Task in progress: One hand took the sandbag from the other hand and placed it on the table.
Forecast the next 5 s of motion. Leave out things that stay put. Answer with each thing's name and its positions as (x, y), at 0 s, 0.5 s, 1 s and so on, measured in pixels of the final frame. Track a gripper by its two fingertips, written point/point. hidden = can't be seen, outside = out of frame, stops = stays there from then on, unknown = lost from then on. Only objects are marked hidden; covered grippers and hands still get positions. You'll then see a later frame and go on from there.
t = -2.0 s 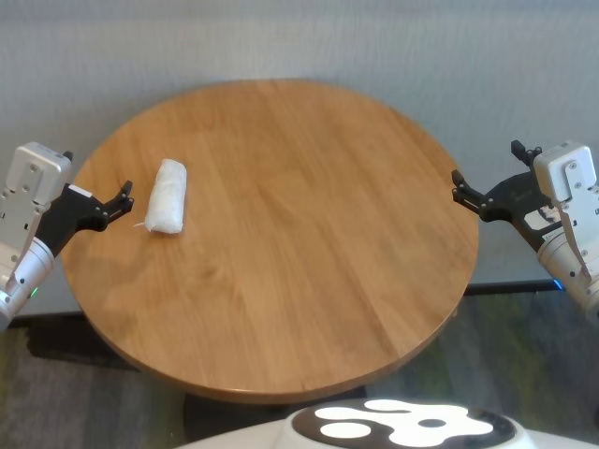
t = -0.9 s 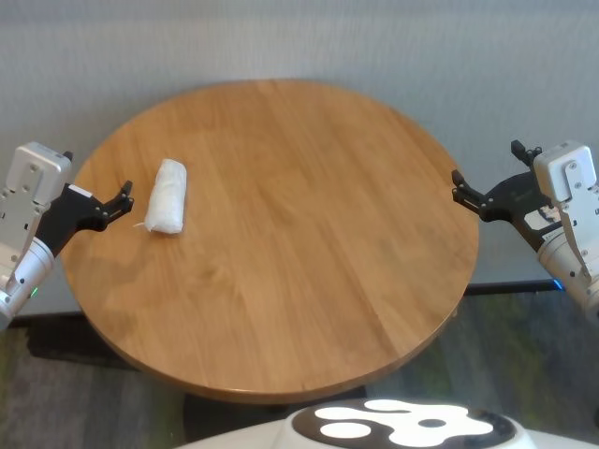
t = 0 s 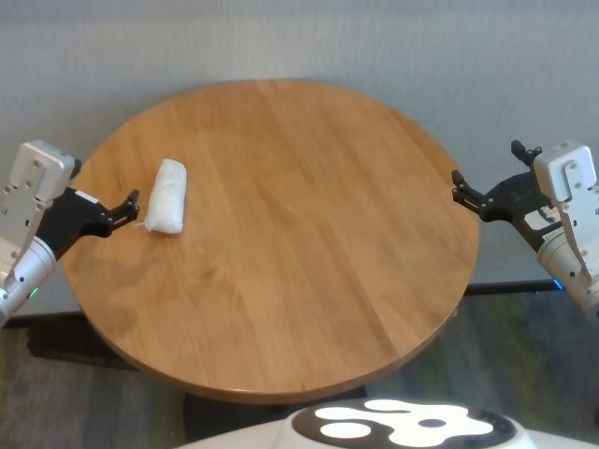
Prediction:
left gripper: (79, 162)/(137, 192) (84, 181)/(141, 207) (119, 181)/(175, 201) (126, 179)/(182, 198) (129, 186)/(185, 204) (136, 195)/(192, 212) (143, 195)/(197, 212) (145, 195)/(197, 212) (148, 199)/(199, 214) (148, 205)/(200, 220) (147, 205)/(200, 221)

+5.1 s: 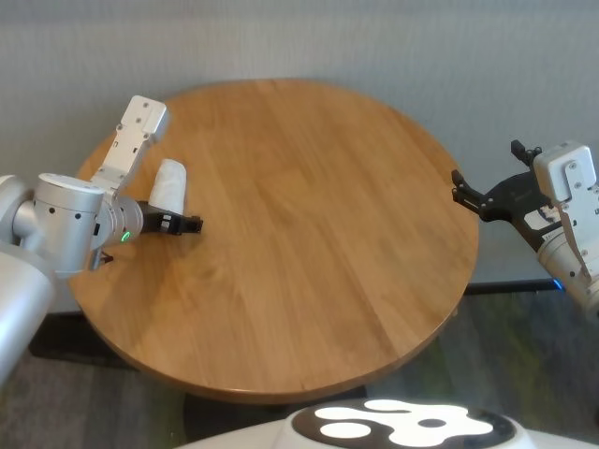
white wrapped sandbag: (168, 196) (169, 196) (173, 194) (173, 194) (173, 194) (176, 192) (180, 188) (185, 182) (195, 168) (218, 147) (255, 123)
left gripper: (147, 205)/(199, 221) (150, 206)/(197, 220) (154, 208)/(192, 219) (155, 209)/(191, 219) (155, 209)/(191, 219) (157, 206)/(193, 217) (160, 202)/(196, 214) (164, 196)/(200, 209) (171, 182)/(206, 196) (193, 162)/(228, 178) (227, 138)/(262, 158)

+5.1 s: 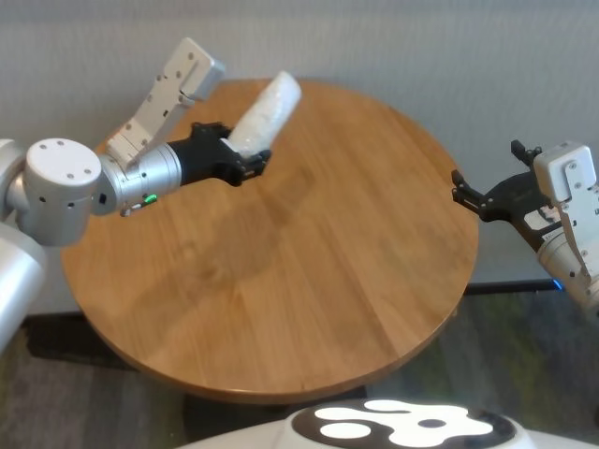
white wrapped sandbag: (262, 118) (290, 107) (310, 105) (316, 107) stops
left gripper: (234, 134)/(269, 153) (258, 122)/(294, 146) (275, 120)/(312, 148) stops
right gripper: (455, 172)/(515, 143) (455, 172)/(515, 143) (455, 172)/(515, 143) (455, 172)/(515, 143) (455, 172)/(515, 143) (455, 172)/(515, 143) (455, 172)/(515, 143) (455, 172)/(515, 143) (439, 174)/(495, 148) (426, 171)/(472, 156) (419, 165)/(455, 160)

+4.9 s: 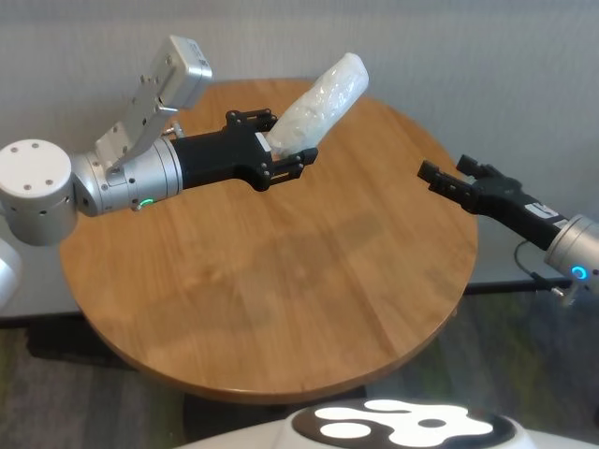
right gripper: (422, 167)/(461, 162) (411, 159)/(441, 157) (403, 146)/(428, 145) (395, 134)/(417, 130) (385, 121)/(408, 113) (360, 108)/(380, 108) (339, 99)/(360, 104) (326, 90)/(349, 99) (323, 91)/(346, 99) (326, 91)/(346, 99) (329, 92)/(344, 97)

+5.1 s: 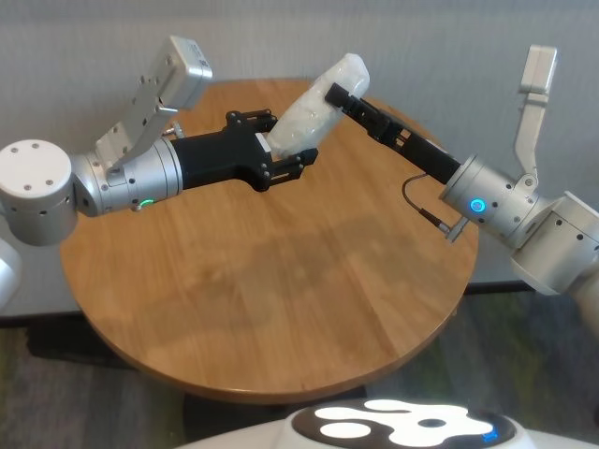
white wrapped sandbag: (316, 107) (316, 107) (317, 108) (318, 111) (318, 113) (319, 116) (322, 117) (334, 117) (346, 116) (359, 117) (380, 123)
left gripper: (279, 121)/(315, 152) (279, 121)/(315, 152) (279, 121)/(315, 152) (280, 120)/(316, 154) (283, 117)/(318, 158) (286, 113)/(320, 161) (288, 111)/(321, 164) (281, 103)/(317, 154) (267, 91)/(307, 139) (247, 83)/(292, 127) (230, 80)/(279, 120)
right gripper: (329, 92)/(343, 97) (329, 92)/(343, 97) (330, 93)/(344, 98) (332, 95)/(346, 101) (333, 98)/(346, 103) (333, 100)/(346, 105) (336, 101)/(350, 106) (348, 100)/(361, 104) (360, 99)/(373, 103) (372, 99)/(386, 103) (393, 106)/(406, 108)

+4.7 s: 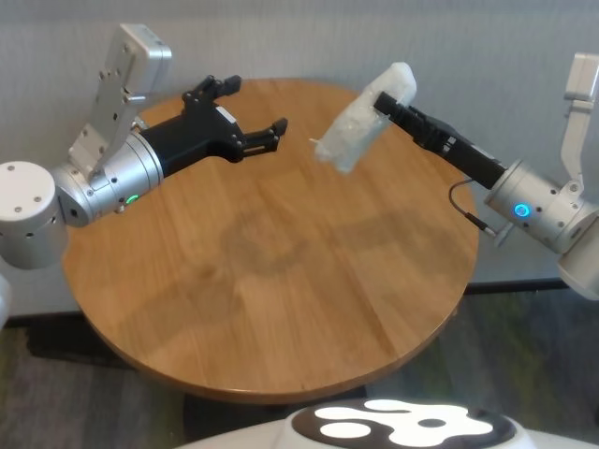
white wrapped sandbag: (365, 117) (390, 128) (399, 157) (396, 196) (398, 212) (400, 212) (399, 219) (405, 233) (409, 239) stops
left gripper: (239, 81)/(285, 123) (224, 79)/(275, 118) (219, 78)/(271, 116) stops
right gripper: (378, 100)/(391, 103) (402, 111)/(415, 112) (405, 142)/(418, 141) (394, 182)/(409, 179) (395, 196)/(409, 192) (398, 195)/(411, 192) (395, 199)/(414, 193) (391, 204)/(422, 194) (389, 205)/(427, 193) stops

